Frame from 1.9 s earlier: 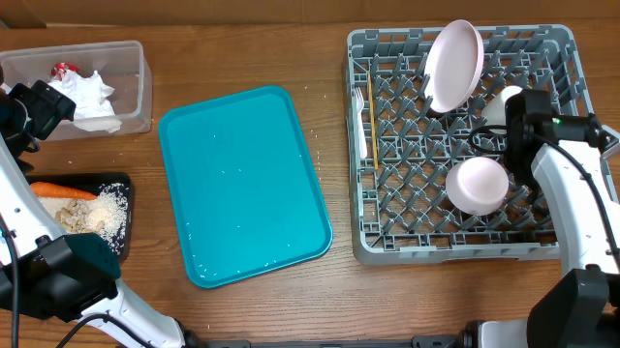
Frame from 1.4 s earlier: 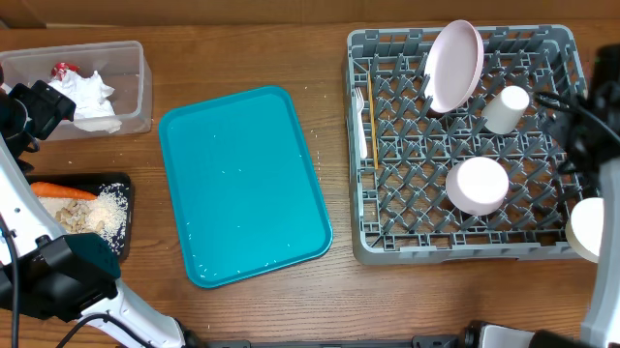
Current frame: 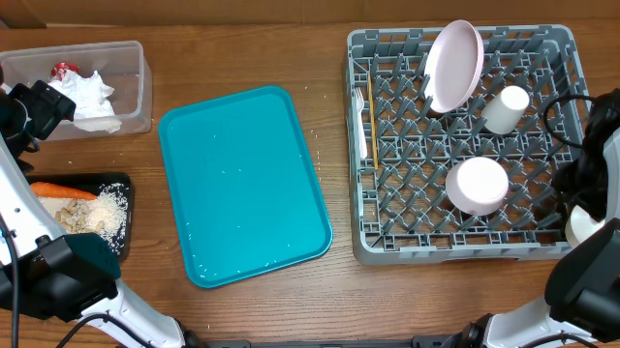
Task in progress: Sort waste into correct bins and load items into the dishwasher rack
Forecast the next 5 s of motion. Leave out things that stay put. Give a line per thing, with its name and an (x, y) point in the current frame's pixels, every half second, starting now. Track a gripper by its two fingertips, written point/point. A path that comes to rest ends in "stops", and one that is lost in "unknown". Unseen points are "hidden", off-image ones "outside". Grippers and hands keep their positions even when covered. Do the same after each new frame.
white bowl: (595, 230) (583, 218) (520, 123) (502, 109) (498, 119) (508, 127) (525, 146) (534, 183) (534, 183) hidden (534, 183)
robot's right gripper: (577, 206)/(597, 221) (568, 195)/(569, 196) (517, 104)/(517, 104) (503, 94)/(503, 94) (510, 107)/(510, 107) (515, 111)/(515, 111) (540, 128)/(540, 130) (615, 143)/outside (553, 98)/(591, 137) (342, 129)/(391, 122) (284, 156)/(321, 143)

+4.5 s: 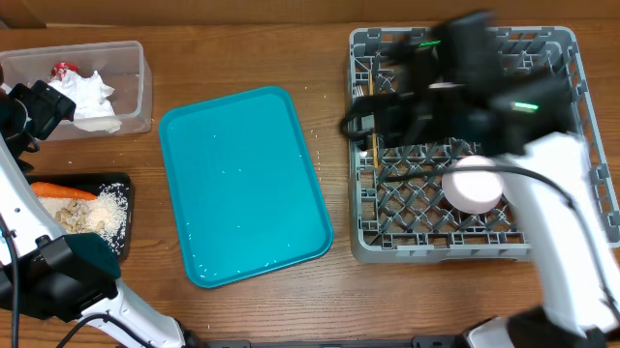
teal tray: (244, 187) (244, 187) (244, 187) (244, 187) (244, 187) (244, 176) (246, 159) stops
robot's right gripper: (342, 129)/(391, 122) (284, 156)/(321, 143) (288, 162)/(316, 151) (292, 162)/(313, 155) (303, 158)/(309, 157) (308, 157)/(312, 157) (315, 150)/(319, 151) (313, 146)/(317, 145) (311, 152)/(324, 149) (311, 115)/(337, 114) (357, 114)/(420, 117)

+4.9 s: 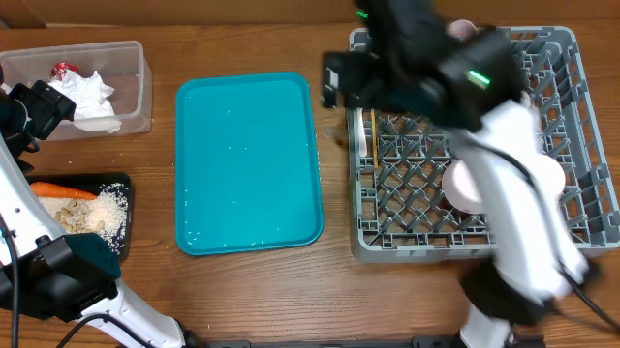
robot's left gripper: (33, 166)/(70, 119) (33, 166)/(71, 119) (33, 166)/(71, 119) (33, 166)/(71, 119) (33, 166)/(71, 119) (33, 166)/(71, 119) (33, 166)/(71, 119) (33, 166)/(71, 119) (54, 161)/(94, 117) (133, 188)/(186, 156) (137, 213)/(193, 186)
robot's right gripper: (331, 89)/(392, 91) (401, 185)/(463, 197) (409, 174)/(470, 185) (432, 174)/(477, 182) (435, 196)/(475, 193) (440, 199)/(487, 193) (443, 197)/(493, 193) stops

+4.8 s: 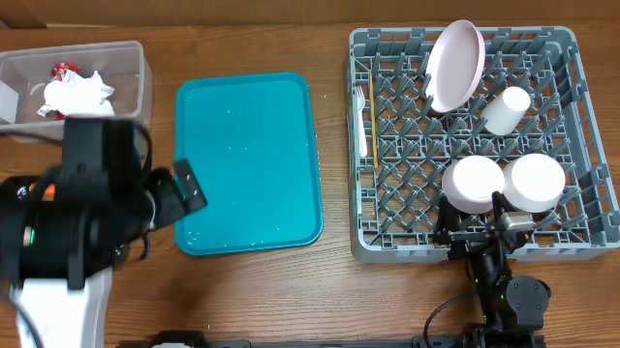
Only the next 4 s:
robot's left gripper: (138, 213)/(194, 185) (168, 192)/(220, 182) (175, 206)/(222, 204) (179, 207)/(226, 210) (179, 206)/(227, 211) (161, 207)/(214, 208) stops

